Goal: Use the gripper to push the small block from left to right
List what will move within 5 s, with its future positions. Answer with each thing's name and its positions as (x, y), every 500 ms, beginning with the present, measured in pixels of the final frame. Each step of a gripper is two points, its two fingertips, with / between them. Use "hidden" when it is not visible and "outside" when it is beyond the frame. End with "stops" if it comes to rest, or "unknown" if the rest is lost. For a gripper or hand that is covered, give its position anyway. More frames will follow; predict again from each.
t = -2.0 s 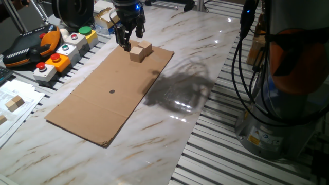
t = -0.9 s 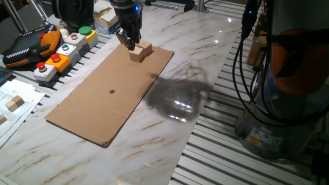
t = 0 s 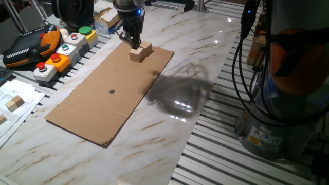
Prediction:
black two-finger gripper: (135, 49)/(137, 46) (137, 47)/(139, 45) (142, 45)/(144, 44) (147, 42)/(150, 41) (151, 42)/(153, 41) (152, 43)/(155, 43) (151, 42)/(154, 42) (151, 42)/(154, 42) (150, 41)/(153, 41) (150, 39)/(153, 39) (149, 37)/(152, 38)

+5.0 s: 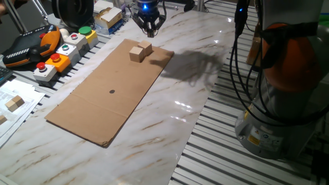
black two-finger gripper: (149, 37)/(152, 38) (150, 36)/(153, 37) (150, 36)/(155, 37) (146, 37)/(156, 39) (143, 37)/(157, 41) (141, 36)/(157, 41) (141, 38)/(156, 43) (140, 39)/(155, 44) stops

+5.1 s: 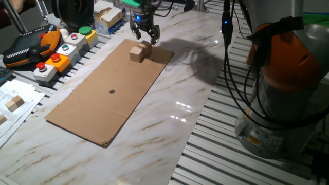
small wooden block: (145, 48) (145, 48) (145, 48) (145, 48) (145, 48) (145, 48) (145, 48) (144, 47) (142, 47) (140, 48) (138, 50)
black two-finger gripper: (138, 39)/(153, 45) (138, 40)/(153, 45) (138, 40)/(152, 45) (138, 41)/(153, 47) (139, 43)/(153, 48) (139, 44)/(152, 49) (140, 44)/(150, 49) (139, 43)/(149, 48) (137, 42)/(148, 47) (136, 43)/(146, 48) (133, 45)/(144, 50)

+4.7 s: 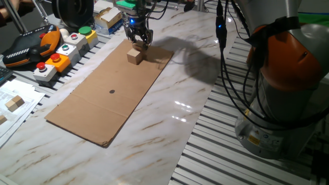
small wooden block: (135, 57) (132, 59) (130, 61) (129, 63) (127, 65) (125, 67) (123, 69) (122, 70) stops
small wooden block: (140, 48) (137, 50) (135, 52) (133, 54) (131, 56) (130, 58) (129, 60) (128, 62) stops
black two-finger gripper: (135, 44)/(145, 49) (132, 46)/(143, 51) (130, 48)/(141, 53) (128, 50)/(140, 55) (126, 52)/(138, 57) (125, 54)/(136, 59) (123, 55)/(135, 61) (123, 58)/(134, 63) stops

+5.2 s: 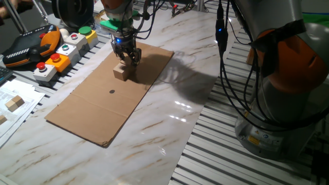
small wooden block: (121, 72) (121, 72) (119, 74) (116, 77) (115, 79) (113, 82) (111, 84) (109, 86) (106, 89) (104, 91) (102, 94)
small wooden block: (127, 65) (127, 65) (125, 65) (122, 69) (121, 70) (118, 73) (117, 75) (115, 77) (112, 80) (110, 83) (108, 85)
black two-finger gripper: (122, 60)/(134, 66) (122, 60)/(134, 66) (121, 60)/(132, 66) (118, 64)/(129, 70) (116, 65)/(127, 71) (114, 68)/(125, 75) (112, 70)/(123, 76) (110, 72)/(121, 78) (107, 75)/(119, 81) (105, 78)/(117, 84) (103, 80)/(115, 86)

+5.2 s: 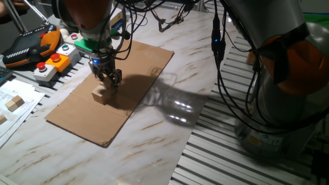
small wooden block: (101, 95) (100, 96) (99, 96) (99, 97) (97, 99) (95, 101) (92, 105) (90, 107) (88, 109) (86, 111) (85, 112)
small wooden block: (107, 86) (107, 87) (107, 88) (106, 87) (104, 89) (102, 92) (99, 96) (97, 98) (96, 100) (94, 102) (94, 103)
black two-finger gripper: (102, 81)/(114, 87) (102, 82)/(114, 88) (102, 82)/(113, 89) (102, 82)/(113, 89) (99, 84)/(110, 91) (96, 87)/(108, 93) (94, 91)/(106, 97) (92, 93)/(105, 99) (91, 95)/(103, 101) (89, 97)/(102, 104) (88, 98)/(101, 105)

